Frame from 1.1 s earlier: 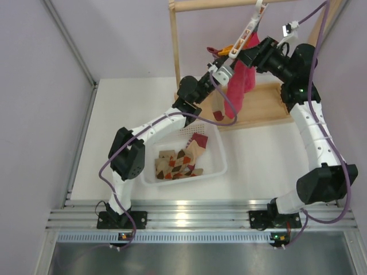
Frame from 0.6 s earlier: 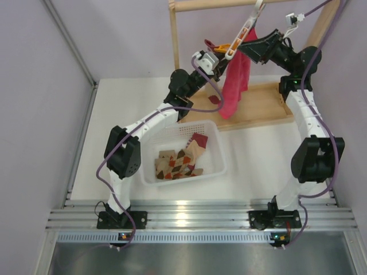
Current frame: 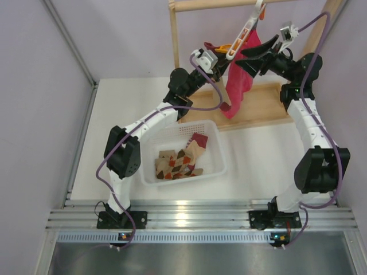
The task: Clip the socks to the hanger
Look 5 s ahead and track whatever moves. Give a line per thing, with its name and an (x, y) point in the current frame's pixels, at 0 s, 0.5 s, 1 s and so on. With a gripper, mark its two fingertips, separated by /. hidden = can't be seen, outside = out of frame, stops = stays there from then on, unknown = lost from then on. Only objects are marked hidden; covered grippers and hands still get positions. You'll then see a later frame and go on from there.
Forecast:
tan sock with maroon striped cuff: (219, 80) (218, 81) (217, 80) (217, 81) (215, 81) (212, 85) (216, 89) (220, 88) stops
robot's left gripper: (231, 53)/(234, 56) (231, 53)/(234, 56) (231, 53)/(233, 56) (231, 53)/(234, 56) (231, 52)/(233, 55) (223, 59)/(231, 69) (202, 93)/(207, 104) (197, 129)/(199, 131) (195, 132)/(197, 134) (193, 135)/(196, 137) (195, 137)/(196, 138)
robot's right gripper: (235, 61)/(240, 51) (232, 60)/(238, 50) (230, 57)/(237, 46) (228, 54)/(236, 44) (229, 48)/(231, 46) (228, 46)/(229, 46) (228, 47)/(229, 47) stops

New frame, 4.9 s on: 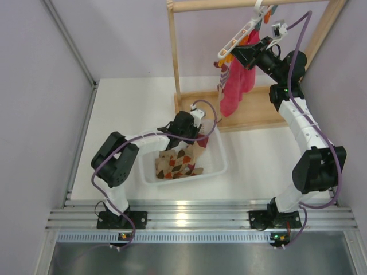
tan sock with maroon striped cuff: (222, 88) (222, 89) (221, 89) (222, 88) (220, 88) (217, 87) (213, 84) (215, 84) (215, 84) (215, 84) (222, 93)
tan sock with maroon striped cuff: (196, 150) (197, 148) (203, 153) (229, 125) (231, 107) (228, 89) (227, 88) (228, 88) (229, 88) (229, 88) (235, 92)
robot's left gripper: (194, 136)/(196, 137) (196, 133)/(196, 133) (203, 138)/(203, 138) (230, 107)/(230, 107) (239, 85)/(239, 85) (231, 66)/(231, 66) (227, 63)/(227, 63) (227, 61)/(227, 61) (227, 61)/(227, 61) (227, 60)/(227, 60) (222, 68)/(228, 75)
robot's right gripper: (231, 48)/(231, 47) (231, 48)/(232, 47) (231, 48)/(232, 48) (231, 48)/(232, 47) (232, 48)/(232, 48) (233, 48)/(233, 48) (233, 49)/(233, 48) (233, 49)/(234, 48) (233, 49)/(234, 49) (230, 54)/(236, 48) (239, 62)/(247, 56)

